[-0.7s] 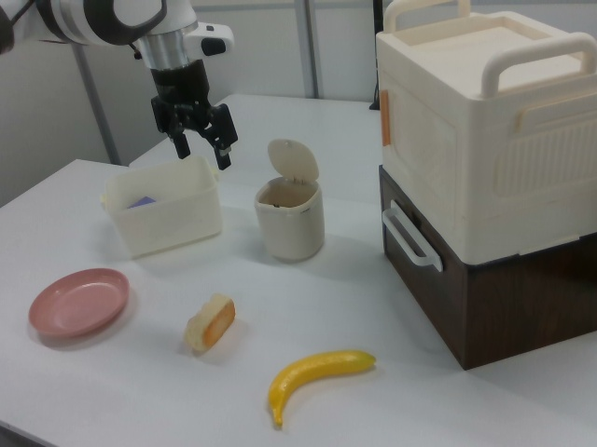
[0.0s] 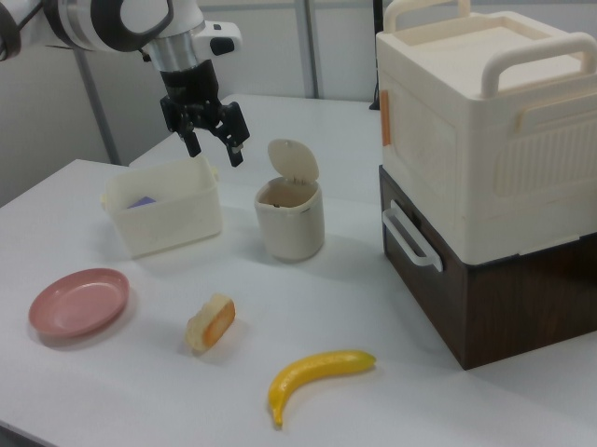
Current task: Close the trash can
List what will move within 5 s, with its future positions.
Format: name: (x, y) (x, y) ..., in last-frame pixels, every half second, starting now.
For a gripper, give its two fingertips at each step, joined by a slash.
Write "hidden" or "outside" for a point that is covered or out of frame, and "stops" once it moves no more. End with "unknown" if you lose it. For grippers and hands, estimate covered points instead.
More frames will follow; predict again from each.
white trash can lid: (293, 161) (293, 161) (293, 161) (293, 161) (293, 161) (293, 161) (293, 161) (293, 161) (291, 165) (288, 176) (288, 187)
gripper: (237, 163)/(199, 155) (237, 163)/(199, 155) (237, 163)/(199, 155) (237, 163)/(199, 155) (246, 154)/(218, 150) (262, 141)/(262, 141) (281, 104)/(281, 104) (294, 115)/(294, 115) (296, 132)/(296, 132) (285, 173)/(285, 173) (282, 186)/(281, 186)

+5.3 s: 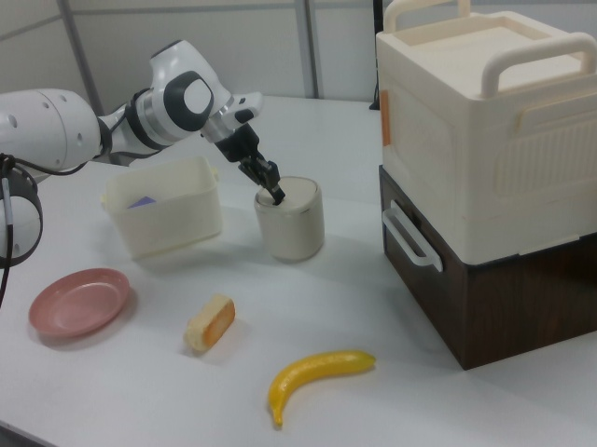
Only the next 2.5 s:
gripper: (282, 198)/(282, 198) (282, 202)/(282, 202) (291, 145)/(291, 145) (236, 182)/(235, 182) (214, 181)/(204, 179) (236, 172)/(197, 163)

